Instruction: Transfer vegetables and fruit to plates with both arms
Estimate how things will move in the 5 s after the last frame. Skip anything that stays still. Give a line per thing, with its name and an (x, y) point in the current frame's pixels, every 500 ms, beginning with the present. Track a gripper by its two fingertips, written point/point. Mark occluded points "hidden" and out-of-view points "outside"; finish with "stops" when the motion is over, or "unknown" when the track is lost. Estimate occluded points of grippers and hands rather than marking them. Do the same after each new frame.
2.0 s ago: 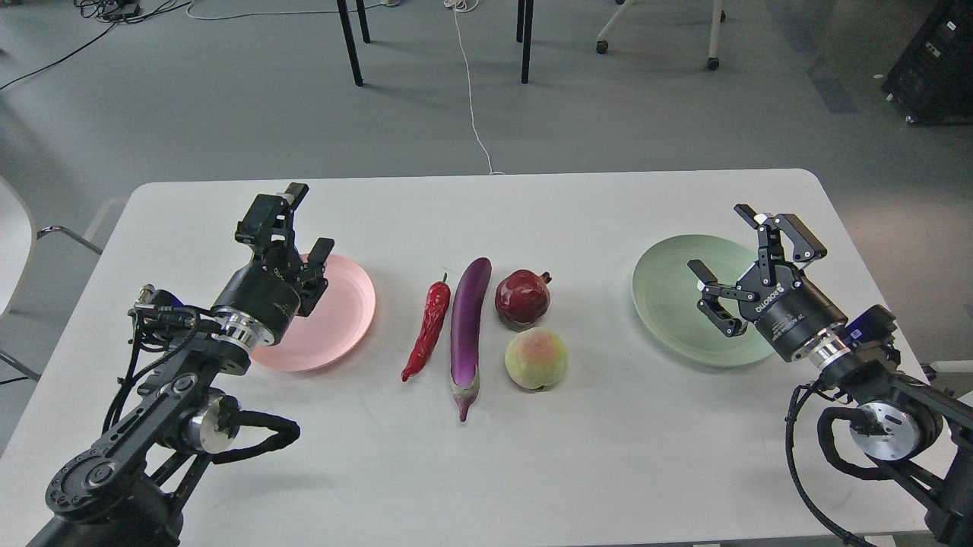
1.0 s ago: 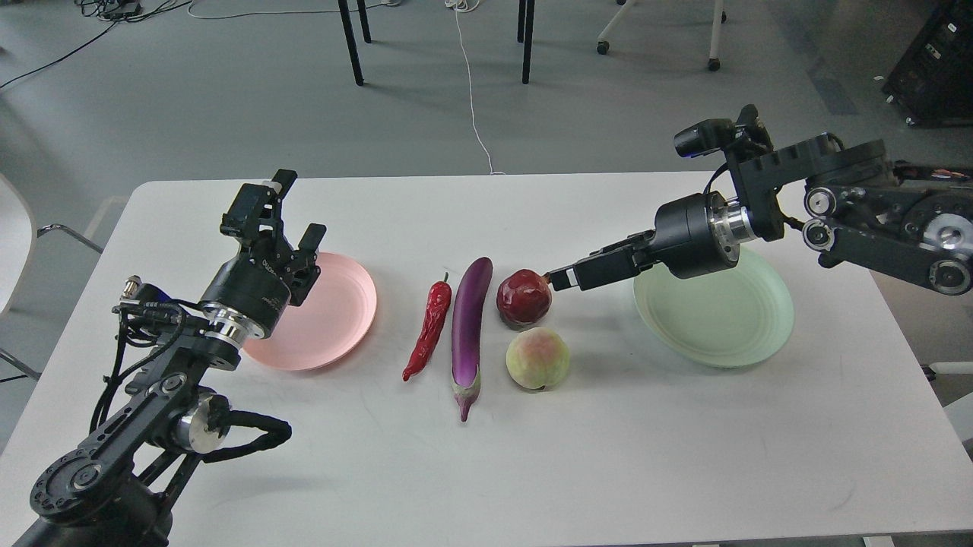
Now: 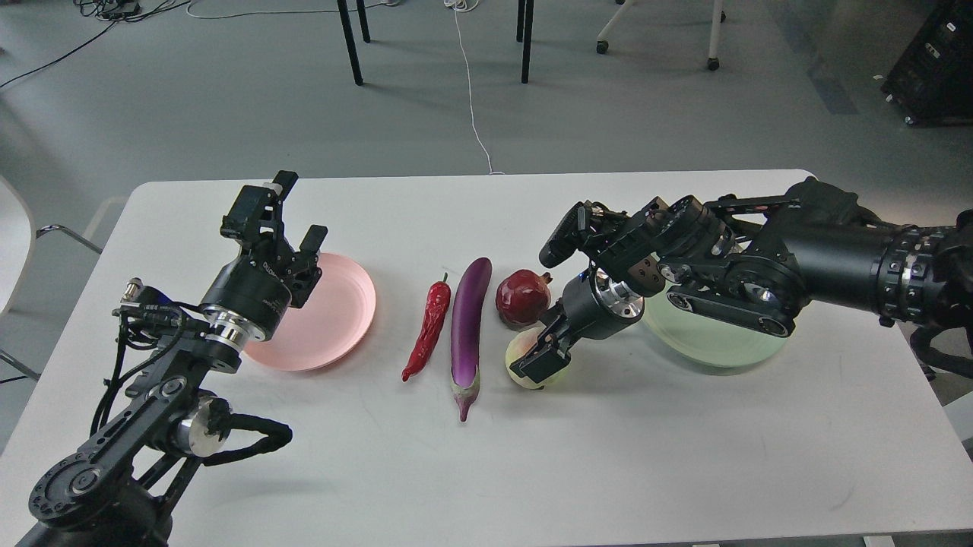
yellow-pink peach: (537, 359) (588, 340) (661, 312) (716, 301) (727, 315) (711, 319) stops
dark red pomegranate: (523, 298) (523, 298) (523, 298) (523, 298) (523, 298) (523, 298) (523, 298) (523, 298) (521, 299) (585, 247) (703, 233)
robot's right gripper: (516, 370)/(542, 327) (520, 364)/(533, 339) (622, 282)/(639, 258) (705, 313)/(733, 281) (684, 286)/(718, 244) (556, 282)/(584, 236) (510, 312)/(537, 266) (500, 308)/(525, 260) (501, 313)/(520, 274) (528, 268)/(540, 243) (701, 244)/(719, 219)

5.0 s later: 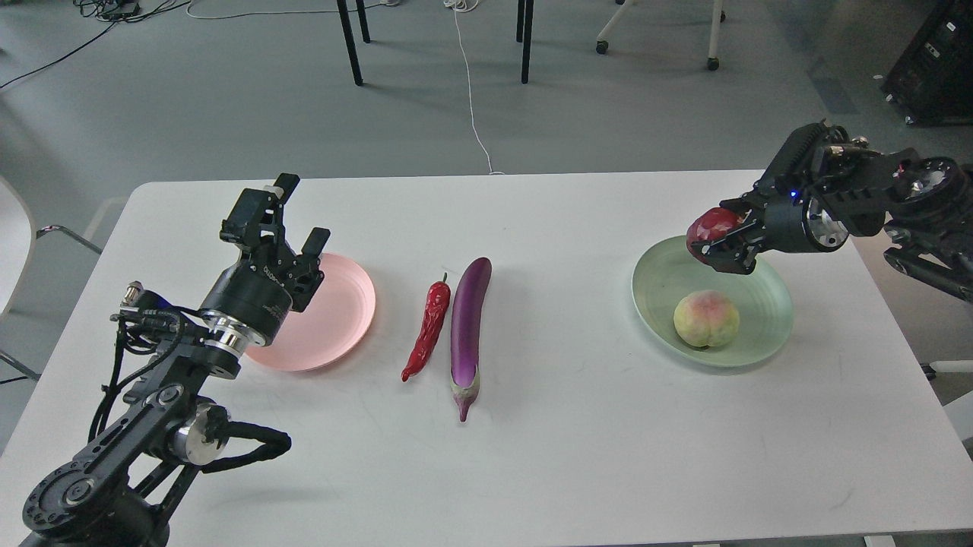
dark red pomegranate: (715, 236) (739, 275) (760, 302) stops
purple eggplant: (468, 334) (468, 334) (468, 334) (468, 334) (468, 334) (468, 334) (468, 334) (471, 336) (452, 303) (423, 268) (303, 311)
robot's left gripper: (290, 177)/(323, 227) (289, 176)/(321, 226) (280, 144)/(308, 195) (451, 190)/(422, 210) (512, 274)/(463, 251) (508, 304)/(456, 282) (489, 325)/(440, 304) (492, 329)/(463, 316) (502, 323)/(490, 319) (407, 250)/(395, 247) (294, 303)/(278, 299)
robot's right gripper: (703, 248)/(722, 222) (700, 258)/(734, 214) (642, 169)/(676, 188) (749, 103)/(709, 164) (835, 150)/(786, 205) (838, 149)/(789, 204) (838, 149)/(789, 204) stops

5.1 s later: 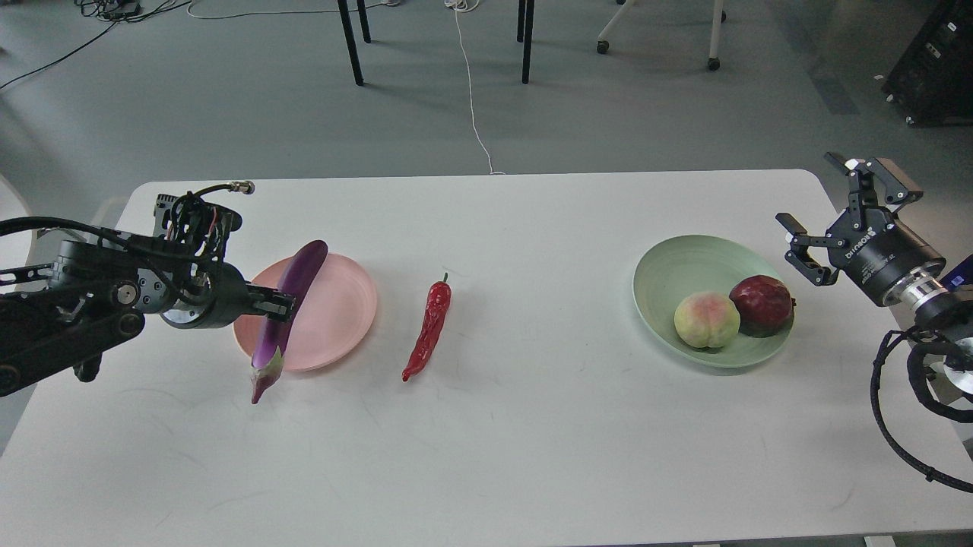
red chili pepper: (429, 327) (429, 327) (429, 327) (429, 327) (429, 327) (426, 321) (396, 296) (349, 290) (333, 321) stops
robot's left gripper: (294, 304)/(274, 300) (308, 295)/(252, 284) (458, 269)/(407, 248) (466, 299)/(416, 280) (468, 326)/(420, 309) (448, 321)/(442, 318) (408, 268)/(401, 267) (365, 272)/(352, 273) (362, 275)/(305, 283) (418, 117)/(402, 170) (317, 130)/(344, 187)
robot's right gripper: (831, 154)/(784, 209) (831, 160)/(784, 214) (832, 160)/(785, 215) (834, 170)/(787, 224) (838, 168)/(791, 222) (838, 168)/(791, 222) (834, 168)/(787, 222) (832, 169)/(786, 223) (832, 170)/(786, 224) (821, 124)/(771, 182) (756, 113)/(707, 174)

